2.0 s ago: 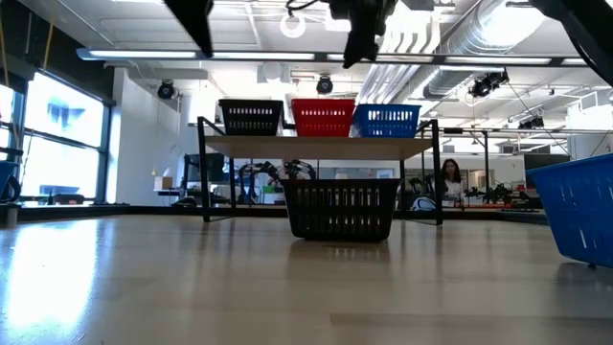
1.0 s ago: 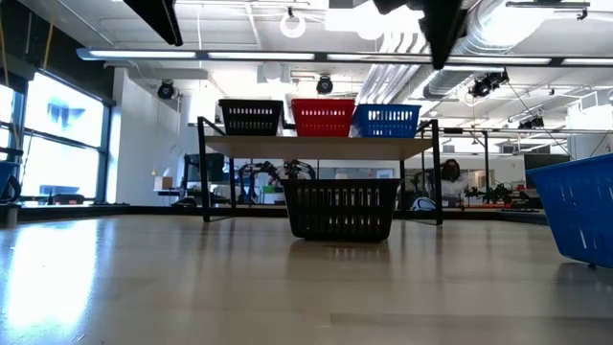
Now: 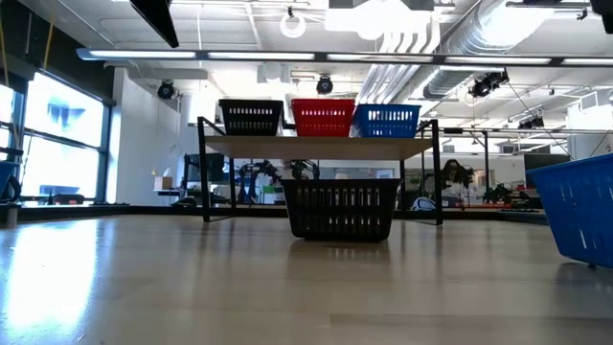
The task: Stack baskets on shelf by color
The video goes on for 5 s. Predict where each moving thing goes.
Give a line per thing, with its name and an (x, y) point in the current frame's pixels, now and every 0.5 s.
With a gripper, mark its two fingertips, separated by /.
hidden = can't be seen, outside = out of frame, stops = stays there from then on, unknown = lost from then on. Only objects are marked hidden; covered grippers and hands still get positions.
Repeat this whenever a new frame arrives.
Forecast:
blue plastic basket: (592, 211) (592, 211) (592, 211) (592, 211) (592, 211) (562, 171) (501, 75) (420, 43) (386, 28) (390, 49) (384, 80)
robot's left gripper: (175, 40)/(173, 36) (173, 41)/(173, 36) (172, 41)/(171, 35) (172, 41)/(172, 35) (172, 41)/(172, 35) (173, 41)/(173, 35) (176, 40)/(175, 36) (186, 35)/(184, 31) (193, 32)/(193, 26) stops
robot's right gripper: outside outside outside outside outside outside outside outside (404, 5)/(404, 5) (404, 46)/(404, 46) (401, 77)/(401, 77)

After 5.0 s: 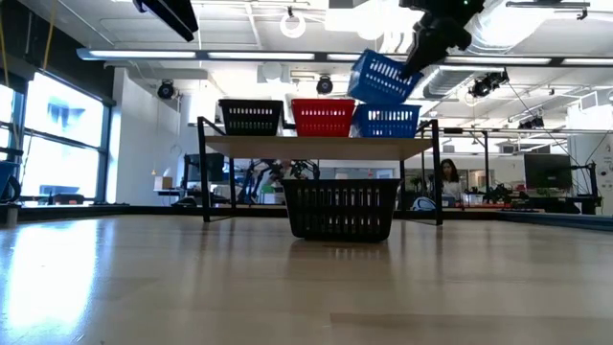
blue plastic basket: (384, 80) (392, 98) (391, 107) (390, 115) stops
black plastic basket: (340, 209) (340, 209) (340, 209) (340, 209) (340, 209) (340, 209) (340, 209) (340, 209) (338, 209) (334, 207) (324, 172)
robot's left gripper: (190, 33)/(195, 25) (190, 33)/(194, 25) (190, 33)/(193, 25) (189, 33)/(193, 24) (203, 30)/(209, 17) (259, 36)/(258, 23) (296, 48)/(287, 35) (325, 96)/(316, 89) (321, 163)/(309, 164) (315, 193)/(309, 196) (286, 189)/(286, 189)
robot's right gripper: (401, 77)/(401, 77) (408, 92)/(408, 92) (408, 99)/(408, 99) (409, 100)/(407, 98) (394, 70)/(395, 70) (386, 43)/(390, 46) (386, 41)/(391, 45) (387, 42)/(392, 47) stops

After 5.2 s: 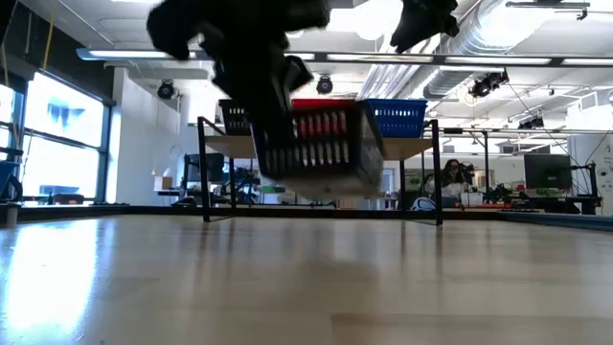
black plastic basket: (318, 149) (281, 52) (261, 60) (247, 70) (253, 85) (252, 97) (252, 106) (251, 114) stops
robot's left gripper: (286, 143)/(286, 143) (259, 43)/(259, 43) (237, 32)/(237, 32) (235, 62)/(235, 62) (241, 78)/(241, 78) (242, 87)/(242, 88) (244, 87)/(242, 87) (245, 65)/(243, 65) (243, 47)/(241, 40) (239, 32)/(236, 21) (237, 26)/(234, 14)
robot's right gripper: (391, 45)/(396, 50) (392, 47)/(397, 52) (391, 47)/(397, 52) (391, 47)/(397, 52) (392, 48)/(398, 53) (392, 48)/(398, 53) (395, 39)/(401, 45) outside/(428, 7) outside outside outside

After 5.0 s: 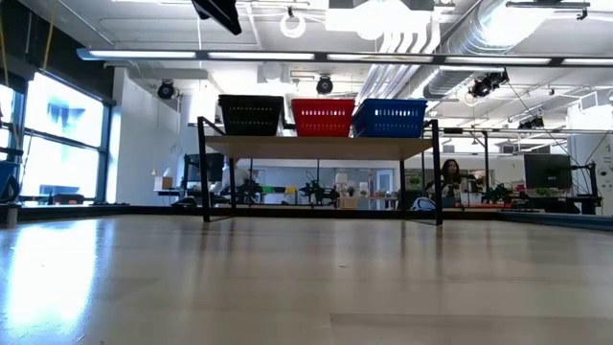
red plastic basket: hidden hidden hidden hidden hidden (398, 59) (323, 40) (318, 38) (332, 65) (334, 82) (331, 94)
robot's left gripper: (237, 26)/(234, 14) (227, 32)/(223, 20) (227, 32)/(223, 20) (227, 32)/(223, 20) (216, 39)/(209, 30) (193, 57)/(185, 53) (193, 60)/(187, 58) (196, 60)/(192, 57) stops
robot's right gripper: outside outside outside outside outside (429, 32)/(429, 32) (341, 24)/(341, 24) (329, 38)/(329, 38) (344, 70)/(344, 70) (344, 83)/(344, 83) (342, 91)/(342, 91)

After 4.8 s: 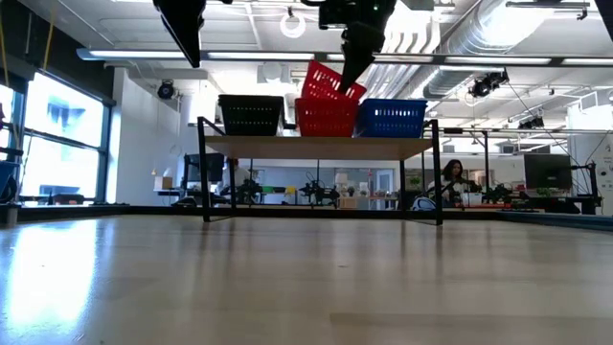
red plastic basket: (331, 91) (330, 99) (329, 111) stops
blue plastic basket: (4, 180) (4, 180) (4, 180) (4, 180) (4, 180) (4, 180) (4, 180) (4, 180) (4, 180) (2, 174) (60, 144)
robot's left gripper: (195, 60)/(195, 56) (195, 60)/(195, 56) (191, 61)/(191, 57) (171, 60)/(165, 52) (97, 57)/(77, 43) outside outside outside outside outside outside
robot's right gripper: (341, 91)/(341, 91) (343, 92)/(343, 91) (329, 83)/(329, 83) (326, 55)/(329, 57) (318, 36)/(323, 41) (320, 18)/(324, 26) (329, 8)/(330, 16) (330, 7)/(331, 15) (330, 7)/(332, 15) outside/(335, 0) outside

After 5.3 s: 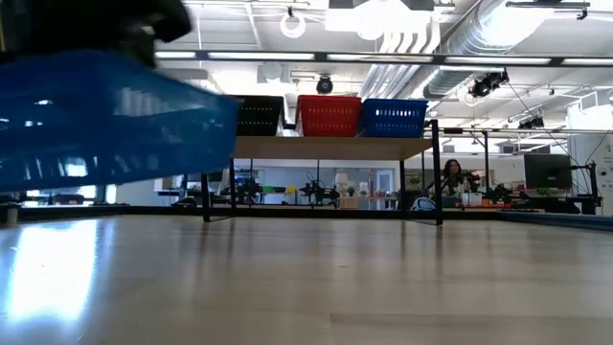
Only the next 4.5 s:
blue plastic basket: (103, 123) (220, 121) (256, 110) (277, 93) (292, 89) (304, 93) (322, 105) (348, 111) (345, 79) (335, 36)
robot's left gripper: (99, 149)/(100, 149) (205, 128)/(205, 128) (238, 124)/(238, 124) (255, 115)/(255, 115) (264, 110)/(264, 110) (266, 108)/(268, 107) (260, 113)/(277, 99) (267, 108)/(279, 93) (264, 67)/(271, 53) (258, 45)/(262, 30)
robot's right gripper: outside outside (279, 10)/(273, 17) (276, 58)/(273, 62) (306, 77)/(303, 81) (312, 83)/(312, 83) (338, 91)/(338, 91) (361, 94)/(361, 94) (357, 48)/(357, 48) outside

